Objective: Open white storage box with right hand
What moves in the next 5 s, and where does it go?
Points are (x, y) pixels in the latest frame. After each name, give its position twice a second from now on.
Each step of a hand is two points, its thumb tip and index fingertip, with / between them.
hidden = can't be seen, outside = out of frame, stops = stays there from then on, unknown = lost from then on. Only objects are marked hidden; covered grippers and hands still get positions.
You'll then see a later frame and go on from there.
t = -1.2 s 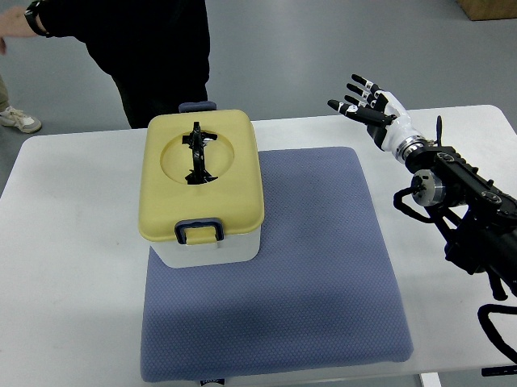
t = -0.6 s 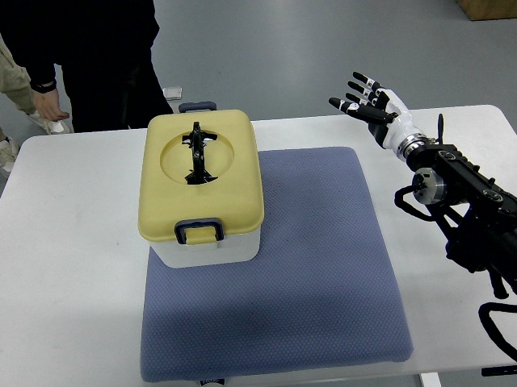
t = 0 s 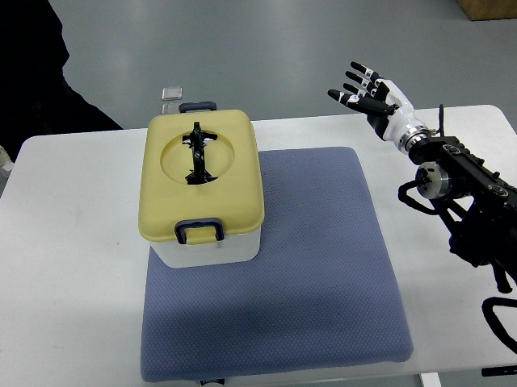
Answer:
white and black robot hand: (328, 93)/(343, 85) (316, 83)/(333, 69) (303, 74)/(322, 53) (284, 72)/(295, 35) (242, 97)/(208, 30) (219, 128)/(160, 70) (217, 156)/(158, 114) (213, 153)/(162, 124) (208, 144)/(159, 121) (206, 142)/(161, 124) (205, 141)/(164, 127)

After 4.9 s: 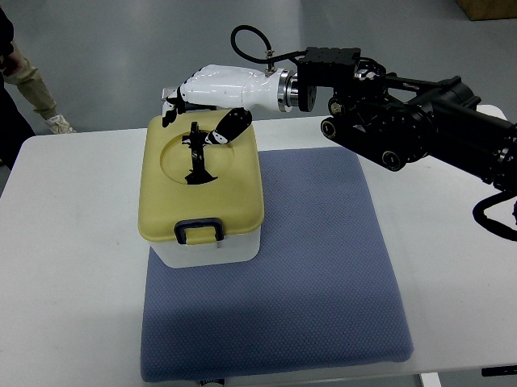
yellow box lid with black handle: (201, 175) (200, 175) (200, 173) (193, 156) (218, 112) (315, 96) (355, 126) (355, 160) (350, 172) (344, 184) (343, 185)
white and black robot hand: (205, 140)/(164, 126) (203, 142)/(166, 133) (203, 137)/(180, 134) (194, 121)/(174, 115) (222, 71)/(203, 59) (316, 64)/(302, 53) (363, 99)/(350, 88) (363, 135)/(350, 129) (358, 148)/(345, 142) (361, 162)/(332, 127) (352, 143)/(330, 100)

